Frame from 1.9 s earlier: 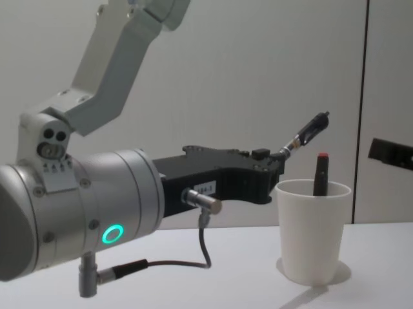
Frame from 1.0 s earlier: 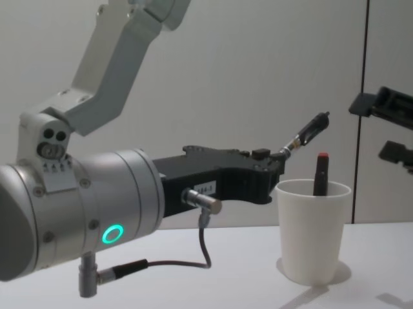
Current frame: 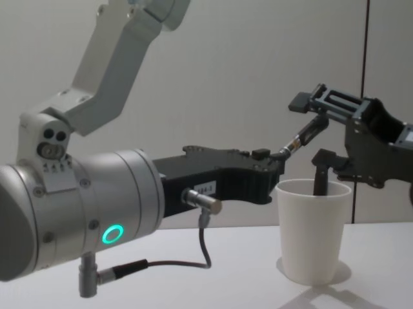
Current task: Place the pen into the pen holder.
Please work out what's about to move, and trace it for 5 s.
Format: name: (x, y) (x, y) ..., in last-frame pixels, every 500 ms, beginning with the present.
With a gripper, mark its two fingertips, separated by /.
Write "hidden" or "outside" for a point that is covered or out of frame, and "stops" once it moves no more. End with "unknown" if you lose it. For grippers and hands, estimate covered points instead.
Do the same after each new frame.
black ballpoint pen: (287, 153) (287, 153) (287, 153) (287, 153) (287, 154) (286, 156) (285, 158) (307, 128) (330, 100) (352, 90) (355, 96)
left gripper: (265, 160)/(279, 164) (265, 160)/(279, 164) (265, 160)/(279, 164) (265, 160)/(279, 165) (262, 160)/(282, 166) (250, 157)/(297, 171) (237, 153)/(312, 175) stops
right gripper: (295, 104)/(318, 159) (282, 110)/(304, 160) (278, 119)/(295, 153) (283, 129)/(294, 144) (283, 129)/(294, 143) (283, 127)/(295, 142) (284, 126)/(295, 140) (304, 95)/(315, 107) (324, 68)/(336, 77) (341, 57)/(354, 62) (338, 69)/(352, 70)

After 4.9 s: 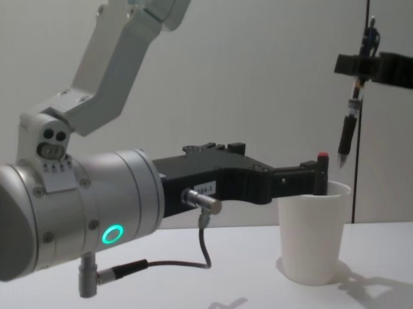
black ballpoint pen: (357, 93) (348, 109) (341, 114) (328, 149) (315, 185) (302, 220) stops
black marker with red end: (319, 214) (319, 214) (319, 214) (314, 214) (310, 214) (305, 214) stops
left gripper: (237, 153)/(312, 175) (237, 153)/(312, 175) (237, 153)/(312, 175) (237, 153)/(312, 175) (237, 153)/(312, 175) (237, 153)/(312, 175) (237, 153)/(312, 175) (230, 152)/(303, 174) (193, 148)/(258, 170) (146, 140)/(208, 162) (143, 139)/(205, 162)
right gripper: (340, 64)/(354, 66) (328, 87)/(344, 86) (321, 95)/(335, 92) (308, 110)/(329, 105) (296, 125)/(323, 117) (283, 140)/(318, 129) (287, 137)/(333, 124) (308, 133)/(356, 122) (320, 145)/(372, 134) (344, 162)/(401, 153) (357, 170)/(412, 161)

